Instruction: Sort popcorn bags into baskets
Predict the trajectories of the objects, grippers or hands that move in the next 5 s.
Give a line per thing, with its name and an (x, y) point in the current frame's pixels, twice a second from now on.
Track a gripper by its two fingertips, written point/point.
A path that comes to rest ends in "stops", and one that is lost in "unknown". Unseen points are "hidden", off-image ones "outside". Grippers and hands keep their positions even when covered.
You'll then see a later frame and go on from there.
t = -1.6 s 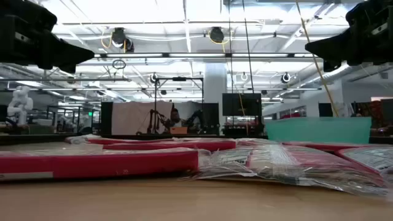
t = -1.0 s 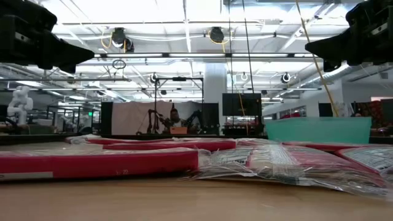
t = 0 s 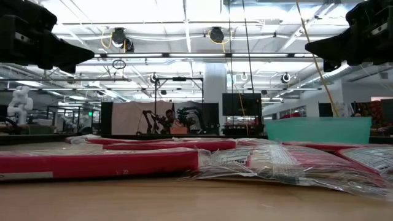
robot's left gripper: (94, 56)/(92, 55) (94, 56)/(92, 55) (94, 56)/(92, 55) (94, 56)/(92, 55) (94, 56)/(92, 55) (94, 55)/(92, 55) (94, 52)/(93, 51) (92, 9)/(91, 7) outside (118, 44)/(117, 43) (105, 102)/(110, 105)
robot's right gripper: (308, 53)/(308, 53) (308, 53)/(308, 53) (308, 53)/(308, 53) (308, 53)/(308, 53) (308, 53)/(308, 53) (308, 53)/(308, 53) (308, 53)/(308, 53) (308, 52)/(308, 52) (305, 57)/(305, 57) (298, 55)/(298, 55) (293, 59)/(293, 59)

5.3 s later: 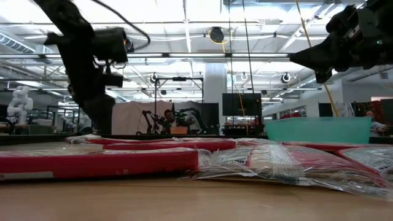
red popcorn bag: (90, 139) (90, 139) (90, 138) (109, 130) (140, 93) (147, 86) (150, 84) (156, 78) (164, 77) (179, 92) (184, 101)
robot's left gripper: (97, 123)/(102, 129) (90, 136)/(96, 145) (102, 141)/(103, 142) (118, 125)/(118, 125) (134, 66)/(135, 66) (135, 55)/(135, 55) (142, 53)/(142, 53) (146, 43)/(146, 43) (146, 51)/(145, 51) (162, 68)/(163, 63) (183, 89)/(184, 87)
robot's right gripper: (293, 65)/(293, 65) (292, 65)/(292, 65) (291, 62)/(291, 62) (278, 57)/(278, 57) (213, 61)/(214, 63) (170, 68)/(179, 73) (173, 83)/(180, 86) (184, 98)/(187, 99) (190, 103)/(190, 103) (211, 109)/(211, 109) (217, 116)/(217, 116)

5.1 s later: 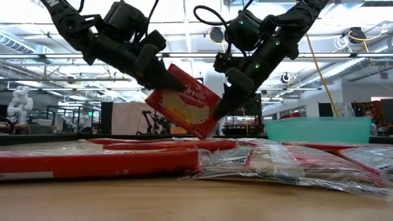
red popcorn bag: (184, 101) (173, 90) (163, 78) (160, 69) (160, 68) (161, 61) (170, 64) (207, 70) (259, 83) (279, 92) (297, 90)
robot's left gripper: (184, 90)/(184, 90) (170, 76)/(170, 76) (156, 69)/(155, 68) (154, 57)/(154, 57) (154, 63)/(154, 62) (154, 51)/(154, 50) (157, 46)/(157, 45) (155, 70)/(159, 65) (154, 74)/(158, 70) stops
robot's right gripper: (218, 116)/(218, 116) (214, 102)/(217, 103) (207, 89)/(210, 90) (193, 68)/(196, 71) (203, 67)/(206, 71) (192, 49)/(194, 55) (192, 48)/(192, 48) (229, 61)/(229, 61) (272, 68)/(272, 68) (293, 80)/(294, 80) (305, 66)/(306, 66)

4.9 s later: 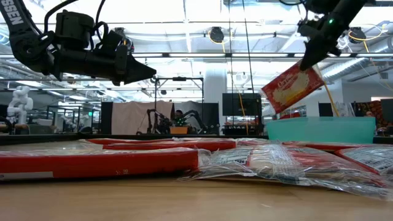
red popcorn bag: (292, 88) (318, 99) (316, 110) (317, 119) (318, 127) hidden hidden hidden hidden hidden hidden
robot's left gripper: (154, 76)/(157, 72) (154, 74)/(157, 71) (155, 68)/(158, 64) (155, 68)/(158, 64) (155, 68)/(158, 64) (157, 65)/(160, 61) (162, 68)/(166, 64) (162, 68)/(166, 64) (163, 69)/(166, 65) (162, 69)/(166, 65) (161, 74)/(165, 71)
robot's right gripper: (302, 69)/(302, 69) (321, 77)/(321, 77) (325, 90)/(326, 91) (334, 102)/(335, 103) (334, 107)/(341, 108) (299, 103)/(307, 106) (300, 135)/(303, 134) (301, 139)/(303, 139) (299, 128)/(301, 128) (295, 129)/(297, 129) (291, 127)/(293, 126)

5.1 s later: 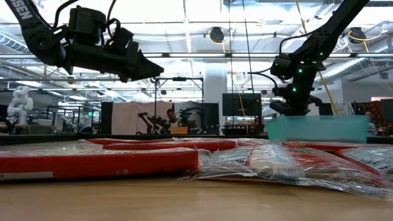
red popcorn bag: (204, 141) (204, 141) (204, 141) (204, 141) (205, 137) (206, 127) (207, 118) (207, 108) (207, 93) (206, 78) (201, 59)
robot's left gripper: (161, 74)/(165, 71) (159, 79)/(163, 76) (151, 110)/(156, 110) (164, 138)/(171, 140) (175, 141)/(176, 141) (186, 99)/(186, 99) (193, 78)/(193, 78) (193, 78)/(193, 78) (185, 83)/(185, 85) (176, 91)/(180, 91) (175, 81)/(177, 78)
robot's right gripper: (289, 126)/(292, 125) (266, 110)/(268, 111) (233, 82)/(234, 82) (229, 78)/(230, 79) (232, 86)/(232, 86) (223, 72)/(225, 75) (213, 71)/(212, 78) (217, 85)/(217, 89) (216, 94)/(216, 94) (222, 68)/(222, 69) (215, 52)/(215, 52)

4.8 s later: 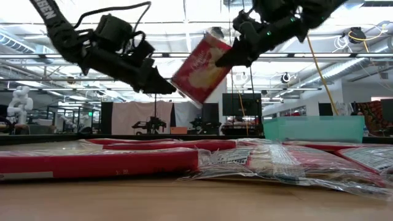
red popcorn bag: (203, 69) (198, 44) (196, 64) (193, 75) (193, 77) (192, 78) (194, 75) (228, 71) (269, 80) (290, 97) (296, 112)
robot's left gripper: (173, 92)/(176, 90) (182, 58)/(184, 53) (182, 66)/(182, 65) (177, 79)/(177, 78) (175, 85)/(175, 84) (178, 73)/(178, 73) (180, 62)/(180, 61) (175, 85)/(178, 80) (177, 87)/(180, 81) (180, 84)/(182, 79) (182, 82)/(182, 78)
robot's right gripper: (218, 63)/(218, 64) (213, 44)/(213, 45) (216, 61)/(218, 63) (215, 47)/(218, 51) (212, 68)/(214, 73) (217, 79)/(219, 84) (213, 79)/(213, 80) (241, 68)/(241, 68) (291, 72)/(291, 72) (308, 89)/(308, 89) (307, 105)/(308, 106)

